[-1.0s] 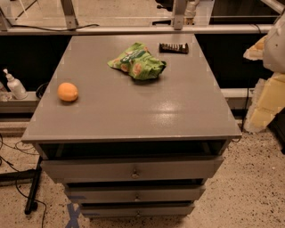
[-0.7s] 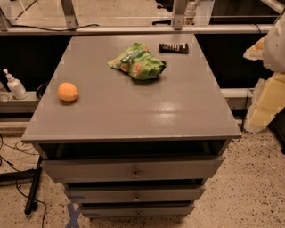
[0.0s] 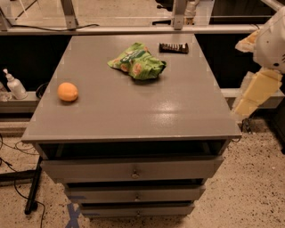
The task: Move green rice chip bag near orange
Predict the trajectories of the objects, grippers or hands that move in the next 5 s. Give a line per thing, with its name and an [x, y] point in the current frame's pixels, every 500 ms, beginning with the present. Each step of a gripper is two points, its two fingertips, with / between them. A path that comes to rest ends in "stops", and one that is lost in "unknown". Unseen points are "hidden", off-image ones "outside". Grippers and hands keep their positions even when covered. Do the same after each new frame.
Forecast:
green rice chip bag: [138, 62] [138, 62] [138, 62] [138, 62] [137, 62] [136, 62] [135, 62] [143, 64] [151, 65] [142, 77] [133, 88]
robot gripper: [235, 118]/[236, 46] [209, 100]/[219, 43] [179, 88]/[196, 43] [155, 83]/[175, 46] [144, 80]/[162, 48] [138, 78]/[153, 50] [132, 76]/[143, 52] [141, 72]/[151, 50] [150, 73]/[159, 50] [145, 85]/[151, 60] [140, 98]/[143, 69]

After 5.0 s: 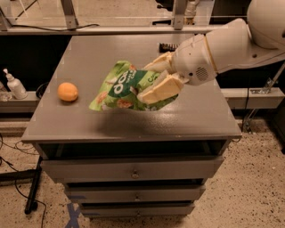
green rice chip bag: [133, 88] [117, 91] [109, 98] [105, 105] [100, 109] [98, 109] [97, 109] [97, 108] [99, 105] [103, 102] [103, 102]
orange: [68, 92] [68, 92] [68, 92] [68, 92] [68, 92] [68, 92] [68, 92] [68, 91] [68, 90] [68, 85] [70, 85]
robot gripper: [140, 98]/[143, 69] [123, 100]/[126, 72] [115, 107]/[117, 80] [111, 113]/[113, 88] [105, 116]/[107, 92] [104, 118]/[105, 94] [103, 118]/[105, 94] [104, 117]/[106, 93] [107, 116]/[109, 90] [115, 121]/[119, 81] [123, 121]/[127, 73]

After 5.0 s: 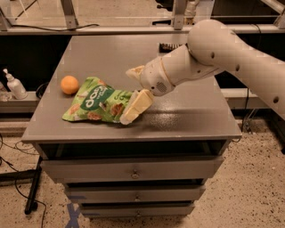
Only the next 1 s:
orange: [70, 85] [75, 79] [81, 74]
robot gripper: [123, 121]/[127, 73] [144, 107]/[148, 61] [166, 93]/[169, 49]

